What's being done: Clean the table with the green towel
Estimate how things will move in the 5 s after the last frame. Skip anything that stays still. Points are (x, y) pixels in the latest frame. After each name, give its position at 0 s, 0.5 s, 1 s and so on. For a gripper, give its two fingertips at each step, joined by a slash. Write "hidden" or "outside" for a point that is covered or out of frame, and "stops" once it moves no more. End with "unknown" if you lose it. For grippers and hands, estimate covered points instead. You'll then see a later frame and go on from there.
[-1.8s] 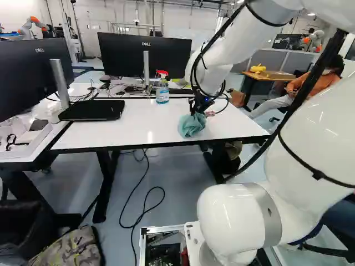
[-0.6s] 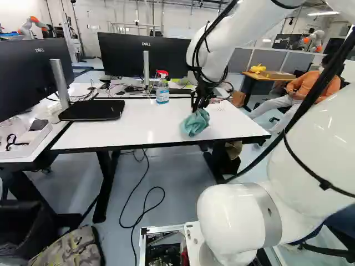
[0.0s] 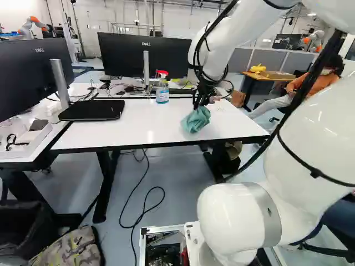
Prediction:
green towel: (196, 120) (198, 109) (201, 106) (206, 105) (211, 105) (217, 107) stops
robot's right gripper: (195, 112)/(197, 112) (198, 102)/(200, 102) (201, 99)/(203, 99) (206, 98)/(207, 98) (212, 97)/(213, 97) (218, 99)/(220, 100) (218, 103)/(220, 103) (218, 105)/(219, 105) (217, 107)/(219, 107) stops

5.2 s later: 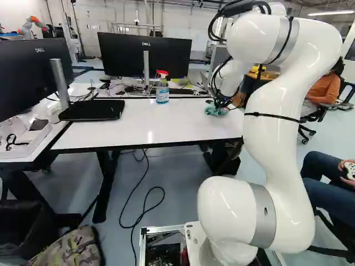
robot's right gripper: (217, 110)/(218, 110) (217, 110)/(218, 110) (216, 108)/(217, 108) (220, 107)/(222, 107) (225, 107)/(227, 108) (229, 110)/(230, 111) (225, 111)/(226, 112) (218, 111)/(220, 111) (212, 108)/(214, 109) (214, 106)/(215, 106) (220, 106)/(221, 106)

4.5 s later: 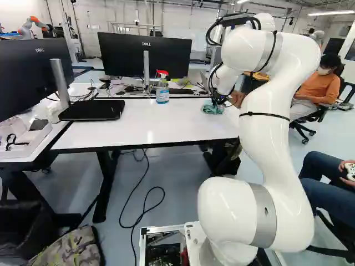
green towel: (212, 108) (216, 108) (220, 109) (219, 110) (215, 111) (214, 110) (213, 110) (212, 110) (212, 112) (211, 113) (212, 109)
robot's right gripper: (214, 106)/(215, 106) (220, 106)/(221, 106) (224, 108)/(225, 109) (222, 111)/(224, 111) (216, 110)/(217, 110) (213, 108)/(214, 108) (213, 106)/(215, 106) (212, 106)/(214, 107) (211, 108)/(213, 109) (211, 108)/(213, 108) (211, 103)/(213, 103)

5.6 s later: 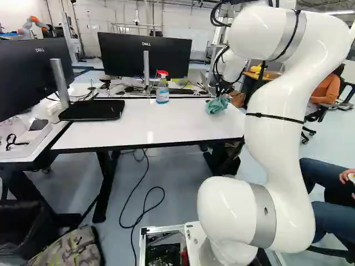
green towel: (217, 105) (218, 106) (218, 106) (218, 107) (218, 107) (218, 107) (218, 107) (218, 107) (216, 107) (211, 106) (210, 108)
robot's right gripper: (218, 98)/(219, 99) (219, 98)/(220, 98) (219, 100)/(221, 101) (218, 104)/(220, 104) (218, 105)/(220, 106) (218, 107)/(219, 107) (218, 107)/(219, 107) (218, 107)/(219, 107) (216, 106)/(218, 106) (210, 105)/(212, 105) (211, 108)/(212, 108)

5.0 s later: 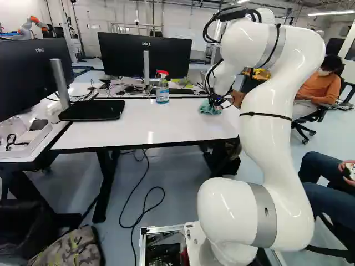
green towel: (210, 108) (215, 109) (220, 109) (221, 108) (217, 107) (213, 107) (213, 108) (217, 110) stops
robot's right gripper: (211, 108)/(212, 108) (217, 109)/(219, 109) (223, 109)/(224, 109) (222, 106)/(223, 106) (216, 104)/(218, 105) (212, 106)/(214, 106) (214, 108)/(216, 109) (220, 110)/(221, 110) (220, 108)/(222, 108) stops

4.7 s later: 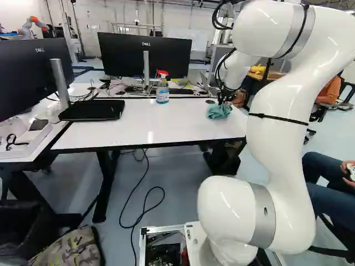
green towel: (219, 111) (218, 112) (216, 111) (210, 107) (202, 101) (195, 101) (188, 102) (180, 102) (172, 102) (164, 102) (155, 103)
robot's right gripper: (220, 106)/(221, 107) (218, 106)/(220, 107) (216, 105)/(217, 105) (209, 100)/(211, 101) (202, 94)/(204, 94) (194, 95)/(196, 95) (186, 95)/(188, 95) (179, 95)/(181, 95) (171, 95)/(173, 95) (162, 95)/(164, 95) (154, 96)/(156, 95)

